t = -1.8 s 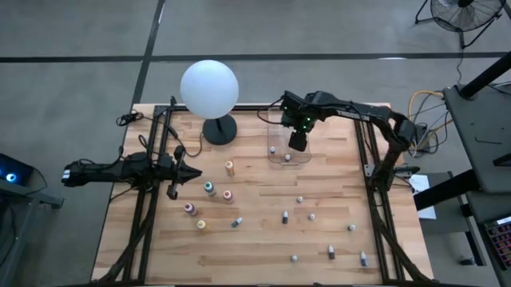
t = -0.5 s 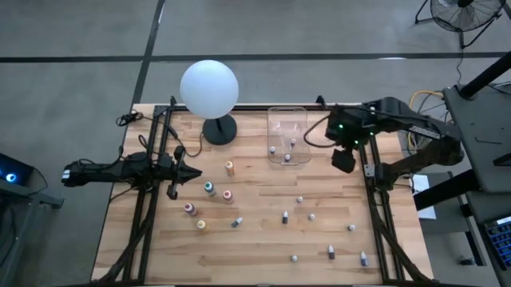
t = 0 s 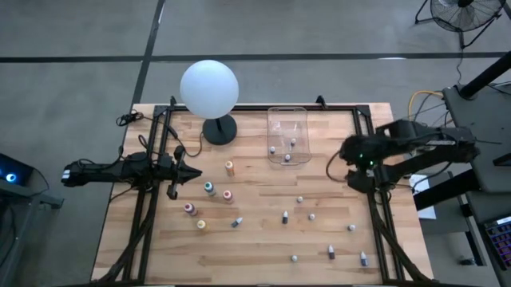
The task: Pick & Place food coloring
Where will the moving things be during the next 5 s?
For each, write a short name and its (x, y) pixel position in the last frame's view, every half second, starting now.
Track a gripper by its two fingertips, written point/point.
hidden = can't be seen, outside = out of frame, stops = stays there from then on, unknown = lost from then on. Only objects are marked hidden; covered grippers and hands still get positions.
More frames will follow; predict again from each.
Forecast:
robot's right gripper: (345, 179)/(347, 167) (347, 203)/(349, 192) (350, 221)/(353, 210) (351, 231)/(354, 220) (350, 232)/(354, 221) (349, 232)/(353, 222) (351, 234)/(354, 225) (350, 233)/(352, 228) (351, 232)/(352, 230) (354, 228)/(354, 225) (350, 214)/(350, 211)

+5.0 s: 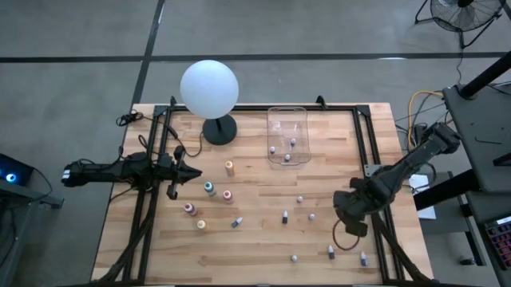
robot's right gripper: (350, 214)/(350, 211) (341, 194)/(341, 192) (325, 171)/(325, 168) (306, 146)/(307, 144) (293, 140)/(294, 138) (295, 145)/(295, 143) (294, 148)/(295, 146) stops

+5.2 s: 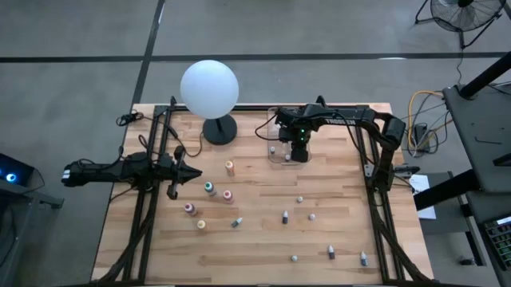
robot's right gripper: (296, 149)/(296, 147) (295, 150)/(295, 145) (295, 147)/(296, 142) (295, 148)/(296, 140) (299, 162)/(302, 147) (314, 190)/(315, 173) (325, 214)/(326, 197) (336, 230)/(340, 214) (349, 239)/(361, 226) (346, 250)/(360, 241) (350, 251)/(364, 246)

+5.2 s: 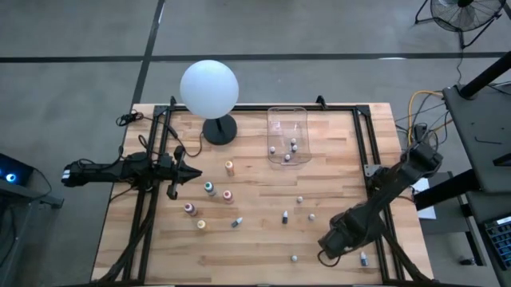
robot's right gripper: (347, 253)/(360, 248) (344, 251)/(357, 248) (354, 257)/(367, 254) (356, 259)/(368, 255) (358, 260)/(370, 257) (361, 260)/(373, 256) (361, 259)/(371, 256) (360, 256)/(369, 252) (359, 254)/(368, 251) (359, 255)/(364, 253) (358, 253)/(361, 252)

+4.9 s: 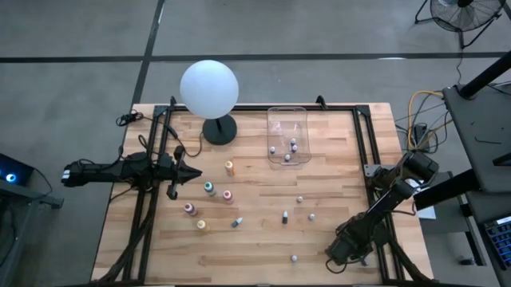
blue food coloring bottle: (363, 259) hidden hidden hidden hidden (286, 146) (283, 131) (278, 125) (275, 128) (273, 131) (272, 134)
robot's right gripper: (360, 254)/(362, 253) (349, 244)/(351, 243) (344, 222)/(346, 220) (327, 203)/(328, 201) (304, 185)/(305, 183) (285, 150)/(285, 149) (282, 124)/(283, 123) (276, 124)/(277, 122) (272, 126)/(273, 124) (271, 129)/(272, 128) (271, 133)/(271, 131)

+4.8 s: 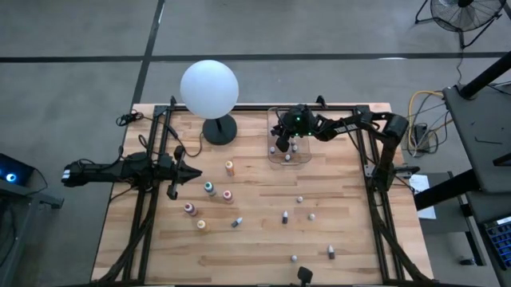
robot's right gripper: (271, 131)/(272, 129) (270, 134)/(271, 132) (269, 136)/(271, 132) (272, 135)/(275, 128) (279, 136)/(281, 126) (293, 165)/(295, 152) (303, 187)/(303, 174) (306, 192)/(305, 179) (306, 203)/(304, 189) (303, 206)/(302, 193) (299, 206)/(297, 194)

